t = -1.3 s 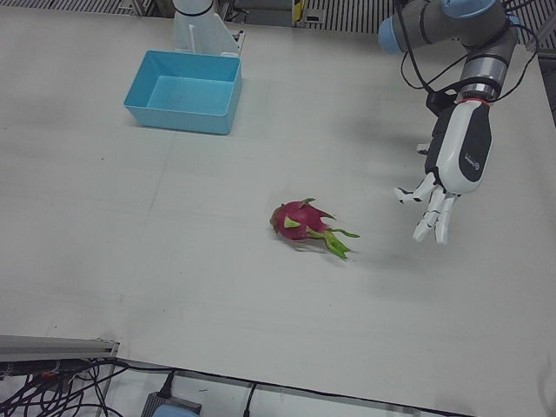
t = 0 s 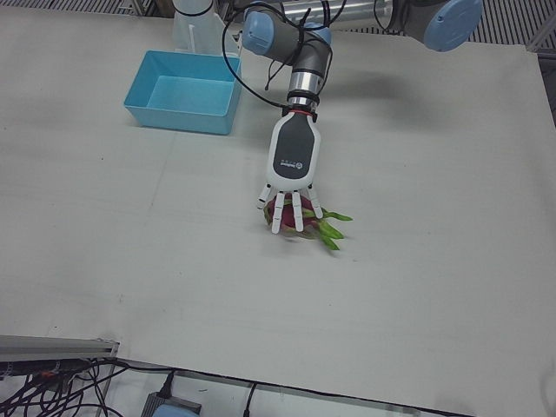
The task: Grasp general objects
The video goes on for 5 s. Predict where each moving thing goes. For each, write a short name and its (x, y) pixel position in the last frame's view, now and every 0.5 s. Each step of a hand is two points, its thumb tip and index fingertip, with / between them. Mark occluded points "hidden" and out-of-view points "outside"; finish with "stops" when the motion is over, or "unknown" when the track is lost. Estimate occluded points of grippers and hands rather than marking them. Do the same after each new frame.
pink dragon fruit: (299, 218) (296, 218) (294, 218) (292, 220) (291, 224) (290, 226) (291, 227) (275, 223) (258, 219) (233, 207) (174, 161)
five-fingered robot hand: (283, 178)/(259, 207) (281, 183)/(259, 215) (279, 189)/(258, 223) (279, 194)/(260, 231) (281, 199)/(263, 239) (283, 203)/(266, 244) (286, 206)/(269, 247) (271, 206)/(253, 245) (256, 207)/(236, 243) (233, 198)/(208, 231) (176, 153)/(140, 174)

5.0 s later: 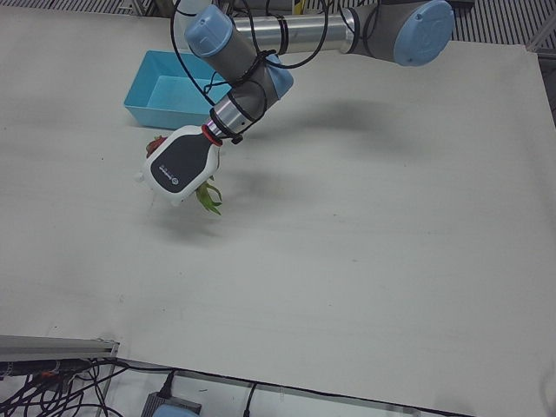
pink dragon fruit: (175, 164) (149, 80) (138, 37) (138, 22) (139, 14) (143, 15) (153, 20) (158, 21) (161, 20) (160, 54) (163, 94)
five-fingered robot hand: (177, 156)/(142, 178) (151, 74)/(110, 82) (140, 33)/(98, 33) (138, 19)/(98, 15) (138, 12)/(99, 6) (143, 15)/(103, 8) (155, 22)/(112, 16) (161, 26)/(117, 21) (164, 30)/(121, 25) (168, 40)/(123, 34) (184, 63)/(135, 59)

